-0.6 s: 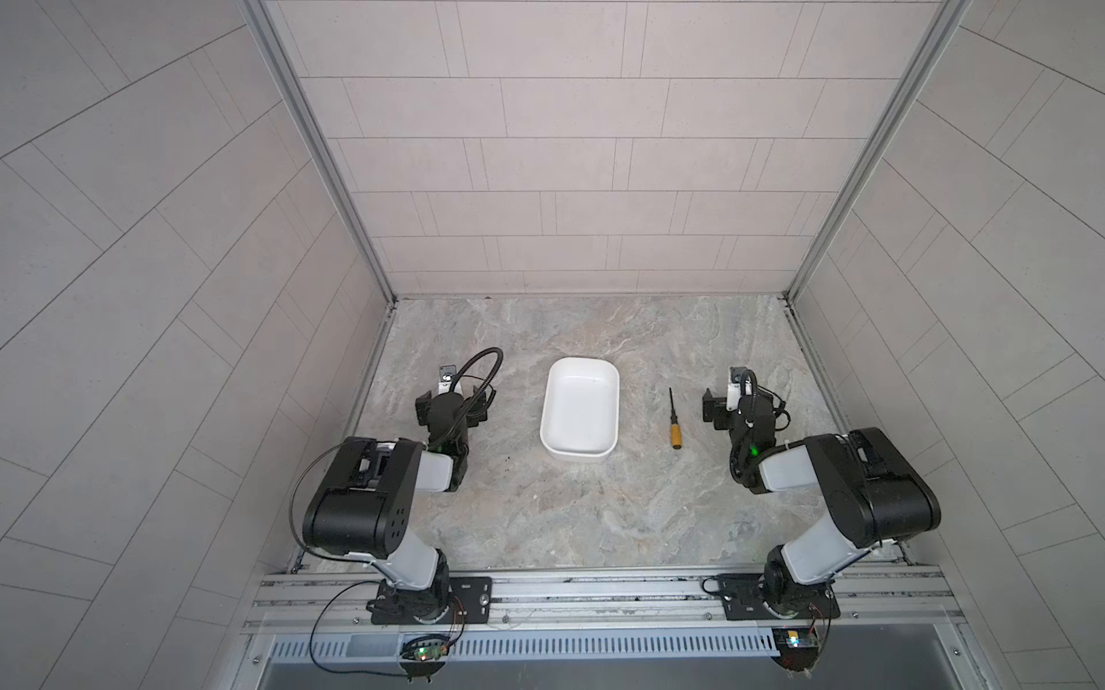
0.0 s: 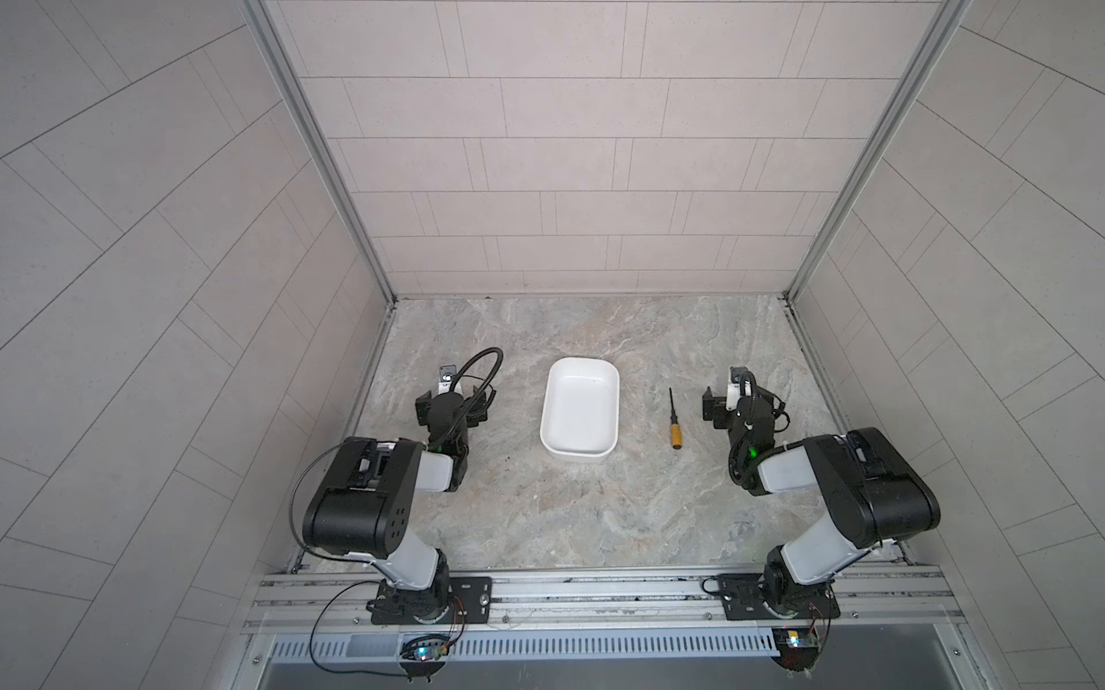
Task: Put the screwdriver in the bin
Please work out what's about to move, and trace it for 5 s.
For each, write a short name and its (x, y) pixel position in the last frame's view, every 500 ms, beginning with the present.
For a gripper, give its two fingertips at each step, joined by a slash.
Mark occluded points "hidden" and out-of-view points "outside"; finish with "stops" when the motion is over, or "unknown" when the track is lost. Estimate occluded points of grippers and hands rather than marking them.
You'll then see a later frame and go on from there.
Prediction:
left gripper: (428, 392)/(492, 388) (428, 392)/(492, 388) (428, 392)/(492, 388) (427, 393)/(492, 391) (426, 391)/(487, 389) (428, 403)/(476, 402) (429, 427)/(471, 428) (425, 438)/(464, 438) stops
right gripper: (708, 390)/(770, 393) (708, 390)/(770, 393) (708, 390)/(770, 393) (708, 393)/(769, 397) (725, 394)/(779, 403) (742, 412)/(784, 425) (708, 433)/(739, 437) (668, 433)/(691, 430) (669, 440)/(687, 436) stops

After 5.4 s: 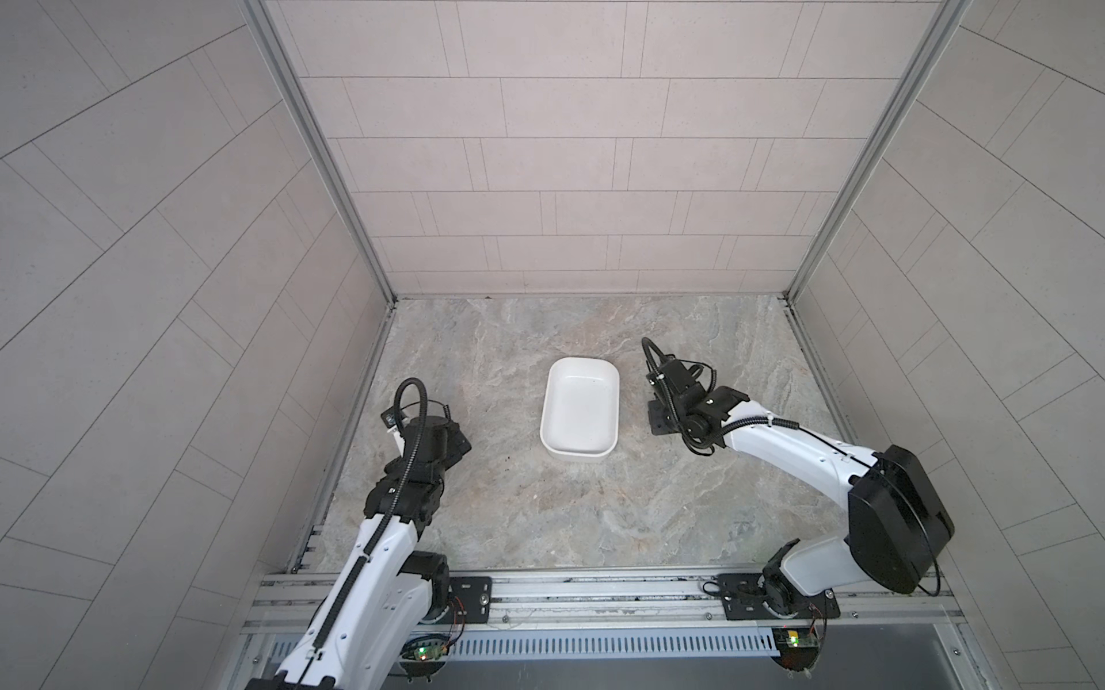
orange-handled screwdriver: (656, 402) (603, 388) (592, 398) (588, 411) stops
left gripper: (425, 438)/(464, 438) (423, 438)/(463, 438) (423, 438)/(463, 438) (423, 438)/(463, 438) (425, 438)/(465, 438) (426, 438)/(466, 438) (426, 438)/(466, 438) (428, 433)/(469, 433) (420, 417)/(471, 402) (412, 401)/(476, 375) (419, 399)/(485, 385)
right gripper: (653, 424)/(666, 421) (603, 411)/(615, 407) (592, 417)/(604, 414) (598, 409)/(621, 407) (636, 391)/(667, 389) (689, 404)/(749, 385) (697, 392)/(756, 380) (716, 389)/(772, 389) stops

